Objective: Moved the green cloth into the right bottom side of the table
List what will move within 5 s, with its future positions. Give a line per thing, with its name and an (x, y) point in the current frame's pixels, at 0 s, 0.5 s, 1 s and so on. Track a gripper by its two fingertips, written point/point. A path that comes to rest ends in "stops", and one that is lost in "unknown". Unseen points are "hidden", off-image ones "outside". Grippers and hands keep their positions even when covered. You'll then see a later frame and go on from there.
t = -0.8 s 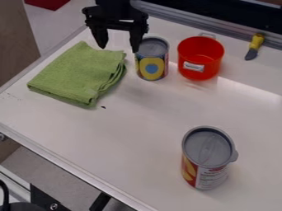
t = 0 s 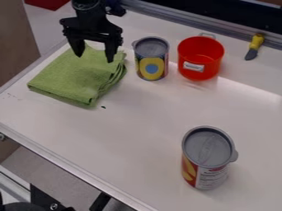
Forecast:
green cloth: (80, 74) (80, 74) (79, 77) (76, 85) (88, 101) (104, 120) (123, 138) (126, 145) stops
black robot gripper: (79, 56)/(110, 62) (79, 64)/(94, 67) (78, 73)/(83, 74) (72, 86)/(77, 87) (83, 103)/(88, 104) (97, 122)/(103, 123) (116, 140)/(123, 141) (117, 143)/(124, 144) (114, 124)/(121, 124) (97, 100)/(119, 99) (76, 78)/(111, 78)

